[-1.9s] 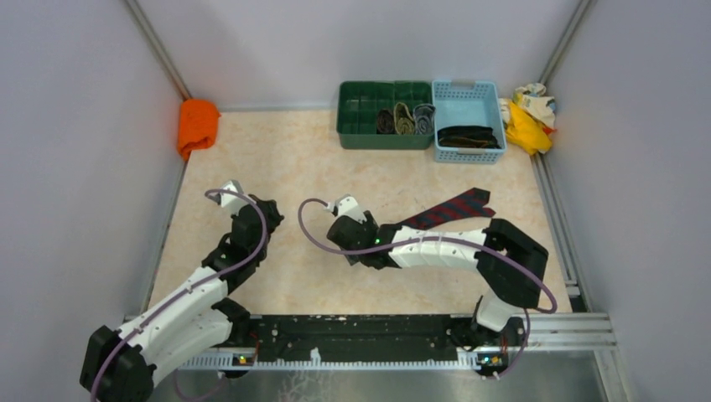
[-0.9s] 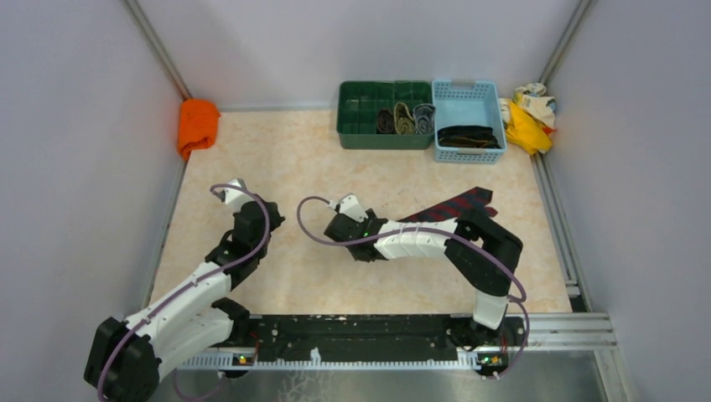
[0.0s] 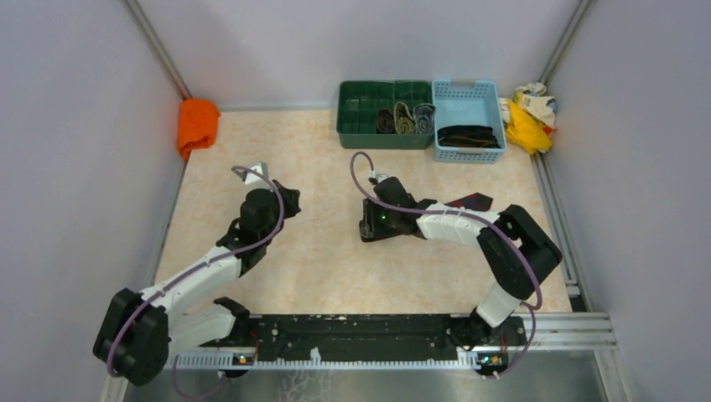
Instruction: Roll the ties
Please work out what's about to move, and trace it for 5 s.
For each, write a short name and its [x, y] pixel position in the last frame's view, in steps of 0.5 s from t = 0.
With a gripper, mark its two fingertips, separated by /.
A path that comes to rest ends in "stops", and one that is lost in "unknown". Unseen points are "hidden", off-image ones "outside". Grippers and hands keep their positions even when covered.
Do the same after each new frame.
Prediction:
robot's left gripper: [297, 191]/[297, 191] [339, 177]/[339, 177] [373, 188]/[373, 188] [380, 196]/[380, 196] [383, 200]/[383, 200] [388, 192]/[388, 192] [386, 207]/[386, 207] [392, 222]/[392, 222] [388, 210]/[388, 210] [372, 200]/[372, 200] [304, 175]/[304, 175]
robot's right gripper: [362, 233]/[372, 232] [373, 238]/[380, 239] [378, 233]/[388, 236] [386, 226]/[399, 228] [399, 225]/[405, 226] [395, 225]/[395, 225] [392, 256]/[393, 256] [387, 239]/[387, 239] [396, 243]/[396, 243] [396, 233]/[398, 233] [372, 227]/[390, 218]

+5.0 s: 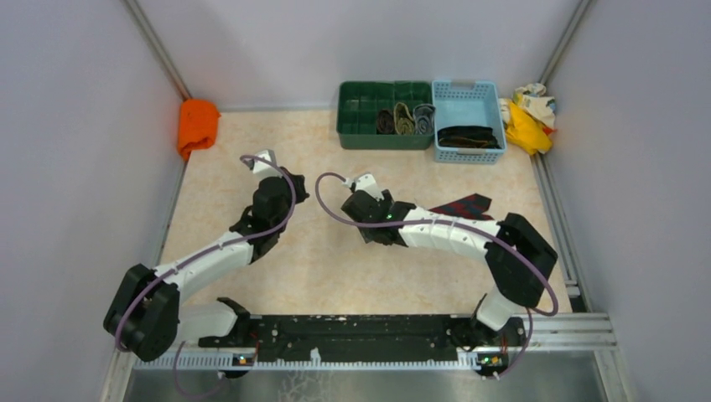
red and navy striped tie: [437, 217] [437, 217] [437, 217] [427, 219] [404, 225] [396, 233] [405, 232] [411, 232] stops
robot's left gripper: [302, 176]/[302, 176] [295, 175]/[295, 175] [296, 176]/[296, 176] [295, 176]/[295, 176] [294, 170]/[294, 170] [318, 173]/[318, 173] [335, 179]/[335, 179] [344, 180]/[344, 180] [355, 182]/[355, 182] [361, 179]/[361, 179] [366, 186]/[366, 186]
robot's right gripper: [372, 227]/[391, 218] [374, 232]/[392, 221] [382, 231]/[400, 221] [382, 226]/[394, 222] [344, 237]/[355, 236] [349, 243]/[359, 245] [361, 242]/[380, 244] [370, 246]/[391, 246] [378, 241]/[401, 238] [396, 231]/[419, 228] [404, 229]/[425, 226]

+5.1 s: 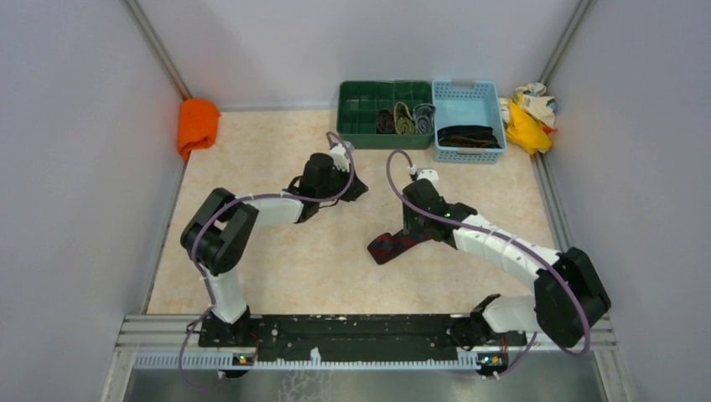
red and navy striped tie: [414, 232] [414, 232] [402, 229] [397, 225] stops
robot's left gripper: [368, 189]/[368, 189] [379, 210]/[379, 210] [377, 214]/[377, 214] [348, 191]/[348, 191] [299, 176]/[299, 176] [291, 180]/[291, 180] [294, 179]/[294, 179] [296, 180]/[296, 180] [300, 177]/[300, 177] stops
robot's right gripper: [408, 224]/[422, 223] [415, 258]/[418, 258] [389, 245]/[391, 245] [383, 242]/[385, 241] [357, 225]/[371, 219] [347, 227]/[364, 217] [346, 227]/[363, 218] [340, 235]/[358, 225] [351, 232]/[369, 223] [361, 233]/[378, 225] [364, 228]/[376, 224]

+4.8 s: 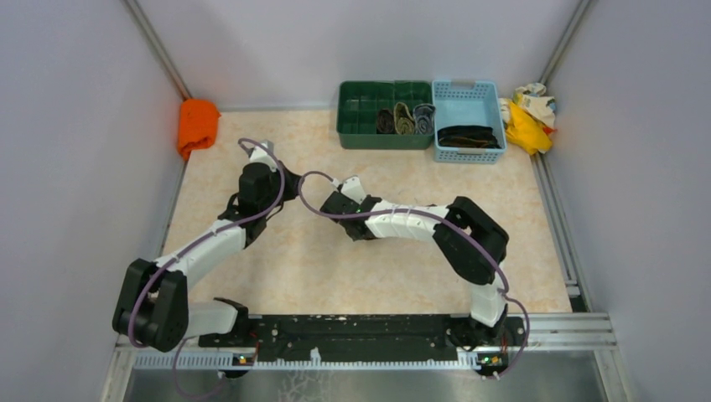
red and navy striped tie: [397, 225] [388, 232] [375, 244] [380, 250] [387, 254] [391, 255] [382, 254] [369, 251] [360, 247] stops
robot's left gripper: [302, 178]/[302, 178] [310, 168]/[310, 168] [328, 179]/[328, 179] [355, 207]/[355, 207] [355, 216]/[355, 216] [360, 222]/[360, 222] [355, 223]/[355, 223] [352, 221]/[352, 221] stops
robot's right gripper: [365, 229]/[376, 224] [350, 233]/[360, 232] [340, 246]/[348, 247] [348, 252]/[354, 254] [358, 256]/[371, 259] [366, 259]/[382, 261] [358, 259]/[367, 259] [341, 260]/[349, 260] [330, 263]/[343, 260] [328, 256]/[349, 250] [351, 233]/[374, 228]

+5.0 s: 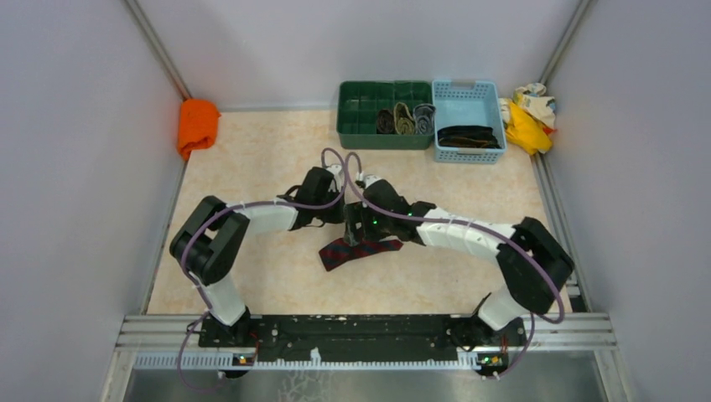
red and navy striped tie: [359, 244] [359, 244] [358, 243] [356, 242] [352, 243] [351, 243] [351, 243] [350, 243] [346, 244] stops
robot's left gripper: [349, 217]/[349, 217] [349, 216]/[349, 216] [349, 216]/[349, 216] [348, 216]/[348, 216] [348, 216]/[348, 216] [348, 215]/[348, 215] [342, 213]/[342, 213] [338, 218]/[338, 218] [339, 222]/[339, 222] [321, 215]/[321, 215] [294, 218]/[294, 218]
robot's right gripper: [346, 238]/[369, 232] [396, 246]/[412, 245] [390, 242]/[402, 241] [388, 239]/[389, 239] [382, 225]/[383, 225] [387, 224]/[387, 224] [384, 218]/[395, 216] [375, 253]/[375, 252] [354, 251]/[355, 251] [362, 245]/[363, 244] [350, 238]/[351, 238]

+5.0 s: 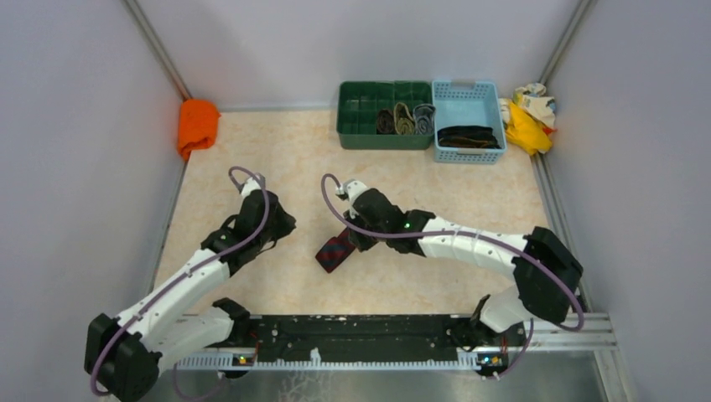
robot's left gripper: [293, 219]/[293, 219] [293, 248]/[293, 248] [305, 252]/[305, 252] [319, 248]/[319, 248] [335, 236]/[335, 236] [338, 221]/[338, 221] [324, 231]/[324, 231] [334, 234]/[334, 234] [338, 233]/[338, 233] [324, 228]/[324, 228] [340, 201]/[340, 201]
robot's right gripper: [350, 239]/[351, 238] [336, 250]/[336, 249] [342, 240]/[342, 240] [346, 234]/[346, 234] [350, 230]/[350, 230] [356, 233]/[357, 233] [357, 226]/[358, 226] [370, 252]/[370, 251] [356, 246]/[356, 245] [368, 237]/[368, 237] [379, 214]/[380, 214]

